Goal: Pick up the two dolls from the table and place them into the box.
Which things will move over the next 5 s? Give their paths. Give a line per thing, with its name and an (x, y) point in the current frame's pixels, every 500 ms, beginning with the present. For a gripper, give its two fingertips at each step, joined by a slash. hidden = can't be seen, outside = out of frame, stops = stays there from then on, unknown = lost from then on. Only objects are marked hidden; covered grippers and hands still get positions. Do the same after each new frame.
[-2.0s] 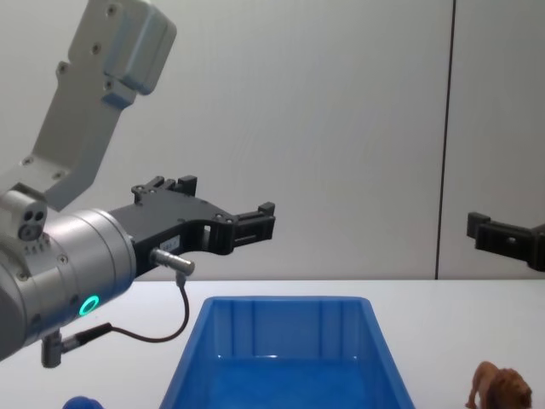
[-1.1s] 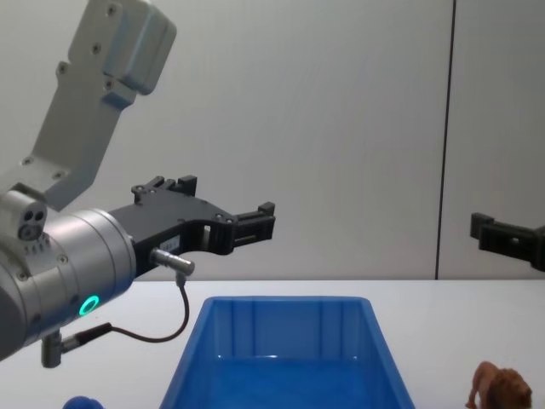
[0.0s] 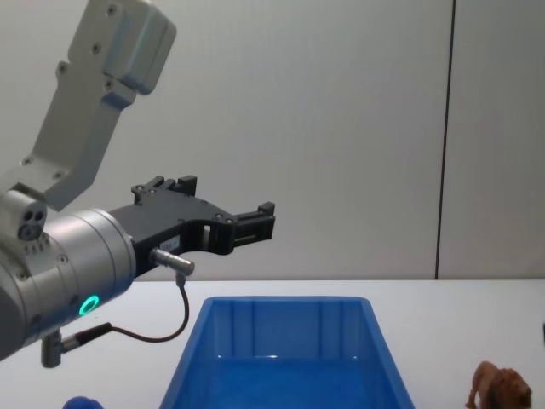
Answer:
pink toy pig: hidden hidden hidden (543, 378) (534, 314) (465, 242) (370, 274) (284, 397) stops
right gripper: (543, 339)/(543, 317) outside outside outside (532, 315)/(543, 305) (468, 258)/(495, 248) (378, 249)/(416, 234) (302, 272)/(358, 250) (353, 280)/(415, 257) (410, 309)/(476, 285) (449, 357)/(515, 331)

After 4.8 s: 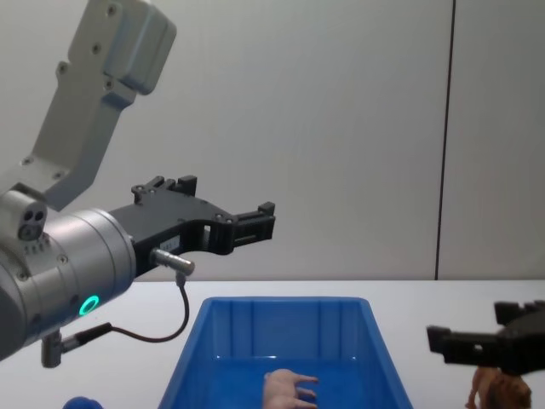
pink toy pig: (284, 397) (284, 397) (284, 397) (284, 397) (284, 397) (271, 384) stops
brown toy lion: (500, 392) (500, 392) (466, 343) (431, 294) (397, 245) (307, 382) (273, 407) stops
left gripper: (189, 183)/(267, 210) (189, 183)/(267, 210) (189, 183)/(267, 210) (189, 183)/(267, 210) (189, 183)/(267, 210) (189, 183)/(267, 210) (189, 183)/(267, 210) (189, 184)/(267, 211) (154, 204)/(234, 232) (116, 266)/(196, 290) (81, 337)/(159, 356)
right gripper: (435, 338)/(503, 313) (469, 385)/(532, 360) (448, 335)/(500, 314) (427, 285)/(468, 269) (406, 235)/(435, 224) (326, 249)/(371, 233) (342, 268)/(399, 249) (404, 277)/(463, 256) (437, 278)/(494, 257) (445, 278)/(502, 256) (448, 278)/(505, 256)

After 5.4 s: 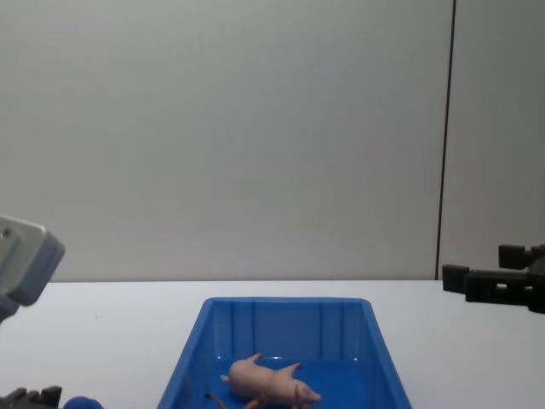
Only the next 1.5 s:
blue toy figure: (83, 407) (88, 399) (113, 341) (178, 268)
left gripper: (53, 395)/(129, 407) (67, 398)/(109, 401) (95, 337)/(139, 349) (160, 263)/(205, 276)

